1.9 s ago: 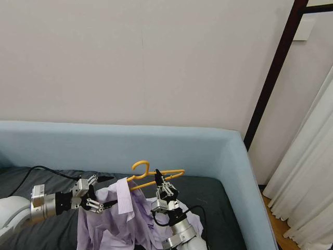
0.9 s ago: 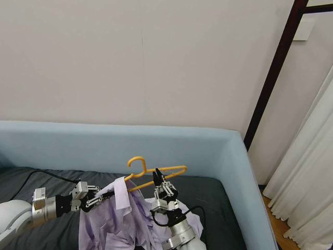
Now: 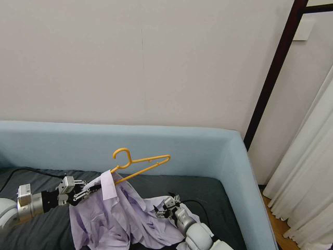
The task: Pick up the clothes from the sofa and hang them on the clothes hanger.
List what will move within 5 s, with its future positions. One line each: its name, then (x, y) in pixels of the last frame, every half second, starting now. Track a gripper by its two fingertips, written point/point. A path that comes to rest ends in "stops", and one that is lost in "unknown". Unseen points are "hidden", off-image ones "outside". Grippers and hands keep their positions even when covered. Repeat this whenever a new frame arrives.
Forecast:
lavender shirt: (127, 219) (126, 219) (125, 220) (125, 219) (124, 219) (124, 219) (124, 219) (132, 211) (138, 202) (135, 199) (131, 196)
orange plastic hanger: (129, 170) (128, 171) (125, 174) (125, 173) (124, 173) (123, 172) (123, 173) (128, 165) (138, 173) (132, 173) (127, 170)
robot's left gripper: (103, 183)/(103, 184) (101, 184)/(102, 185) (99, 186)/(100, 187) (97, 185)/(97, 186) (96, 184)/(97, 185) (97, 184)/(97, 185) (96, 185)/(97, 186) (101, 178)/(102, 180) (109, 186)/(109, 187) (103, 184)/(103, 186) (99, 185)/(100, 186)
robot's right gripper: (168, 192)/(154, 204) (166, 194)/(156, 204) (166, 190)/(161, 201) (168, 192)/(164, 204) (158, 204)/(156, 212) (152, 205)/(152, 205) (155, 199)/(155, 199) (162, 175)/(162, 175) (176, 150)/(176, 150) (181, 143)/(181, 143) (175, 136)/(175, 136)

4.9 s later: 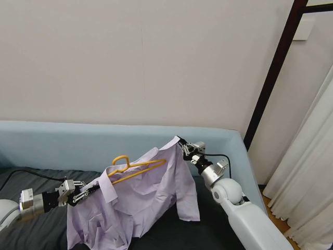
lavender shirt: (132, 197) (130, 192) (137, 188) (136, 189) (138, 193) (138, 193) (139, 192) (138, 193) (135, 194) (133, 194) (131, 196)
orange plastic hanger: (126, 173) (129, 159) (135, 148) (137, 150) (144, 155) (144, 155) (145, 154) (143, 156) (138, 158) (134, 158) (132, 162)
robot's left gripper: (100, 184)/(100, 185) (106, 169)/(106, 170) (112, 159)/(113, 160) (113, 161)/(114, 162) (121, 167)/(122, 168) (121, 166)/(122, 167) (122, 166)/(122, 167) (120, 167)/(121, 169) (114, 166)/(114, 168) (112, 164)/(112, 166) (106, 167)/(106, 169)
robot's right gripper: (178, 137)/(178, 137) (164, 157)/(163, 157) (160, 186)/(158, 188) (173, 151)/(158, 160) (166, 154)/(146, 167) (165, 153)/(153, 160) (162, 157)/(160, 158) (150, 160)/(150, 160) (142, 166)/(142, 166) (141, 165)/(137, 169) (175, 137)/(160, 148)

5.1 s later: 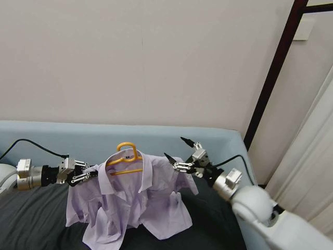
lavender shirt: (131, 197) (135, 199) (139, 202) (142, 205) (145, 208) (153, 201) (173, 174) (192, 149) (201, 136) (197, 135) (193, 134)
orange plastic hanger: (132, 163) (136, 167) (140, 171) (143, 175) (147, 180) (155, 167) (174, 128) (191, 94) (196, 78) (193, 77) (190, 77)
robot's left gripper: (104, 169)/(104, 171) (105, 170)/(105, 172) (114, 174)/(114, 176) (121, 181)/(121, 183) (120, 182)/(120, 184) (100, 141)/(105, 155) (97, 140)/(111, 156) (117, 158)/(133, 174) (124, 172)/(139, 188) (135, 190)/(149, 204) (155, 190)/(164, 195)
robot's right gripper: (183, 139)/(168, 154) (196, 154)/(187, 176) (186, 167)/(182, 190) (181, 181)/(181, 191) (182, 186)/(182, 188) (192, 174)/(192, 175) (204, 141)/(203, 142) (220, 96)/(218, 96) (219, 104)/(217, 105) (213, 95)/(211, 96) (207, 97)/(205, 98)

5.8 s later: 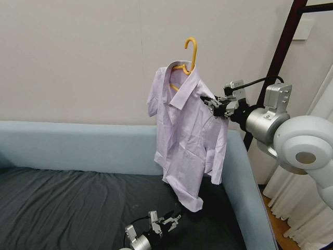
lavender shirt: (187, 132) (185, 124) (183, 120) (182, 117) (181, 116) (182, 119) (186, 122) (190, 122) (188, 119) (188, 128) (196, 144)
orange plastic hanger: (186, 78) (184, 66) (182, 58) (181, 54) (180, 53) (182, 55) (187, 56) (189, 55) (186, 52) (185, 61) (191, 78)
robot's left gripper: (173, 212)/(183, 211) (174, 210)/(182, 208) (177, 210)/(185, 207) (177, 205)/(182, 204) (178, 203)/(182, 202) (179, 206)/(179, 206) (173, 211)/(173, 211) (171, 215)/(171, 215) (171, 216)/(171, 216) (163, 210)/(166, 211) (142, 215)/(154, 217)
robot's right gripper: (205, 96)/(203, 96) (205, 85)/(203, 85) (206, 80)/(204, 80) (204, 77)/(202, 77) (202, 78)/(200, 78) (204, 78)/(202, 79) (209, 80)/(207, 80) (211, 77)/(209, 77) (210, 72)/(208, 73) (209, 80)/(207, 81) (213, 106)/(211, 106)

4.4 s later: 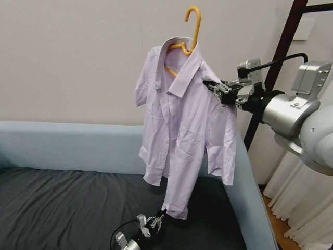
lavender shirt: (187, 124) (194, 141) (201, 157) (202, 163) (201, 159) (225, 137) (263, 129) (268, 123) (277, 120) (288, 127) (289, 124)
orange plastic hanger: (184, 58) (190, 75) (196, 92) (196, 102) (196, 96) (237, 66) (297, 60) (303, 60) (315, 62) (327, 67) (325, 61)
robot's left gripper: (167, 209)/(168, 209) (146, 220)/(156, 222) (137, 202)/(152, 208) (140, 157)/(154, 169) (139, 138)/(154, 149) (133, 149)/(149, 158) (132, 147)/(149, 156) (124, 148)/(141, 156) (124, 150)/(141, 159) (125, 155)/(143, 163) (124, 153)/(142, 162)
robot's right gripper: (209, 78)/(207, 78) (214, 88)/(212, 89) (220, 111)/(218, 112) (221, 120)/(219, 121) (222, 114)/(220, 115) (263, 84)/(260, 85) (310, 75)/(307, 75) (318, 68)/(315, 68) (323, 81)/(320, 82) outside outside

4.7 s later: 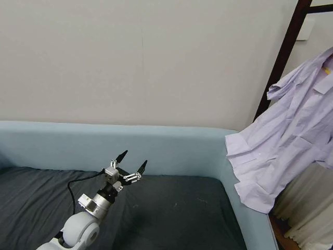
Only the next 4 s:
lavender shirt: (291, 131) (288, 119) (284, 108) (284, 103) (284, 100) (278, 102) (274, 101) (280, 98) (278, 99)
orange plastic hanger: (331, 69) (322, 55) (312, 42) (312, 36) (314, 32) (309, 37) (307, 34) (306, 35) (304, 35)
robot's left gripper: (127, 152)/(145, 161) (124, 153)/(142, 161) (123, 152)/(140, 160) (123, 152)/(141, 160) (123, 154)/(141, 161) (121, 157)/(139, 165) (102, 159)/(122, 160) (81, 173)/(103, 168) (87, 186)/(111, 182)
robot's right gripper: outside (330, 71)/(327, 72) (316, 54)/(313, 55) (310, 48)/(308, 48) (315, 49)/(313, 49) (305, 57)/(298, 58) (261, 63)/(240, 67) (226, 135)/(204, 140) (231, 163)/(208, 167)

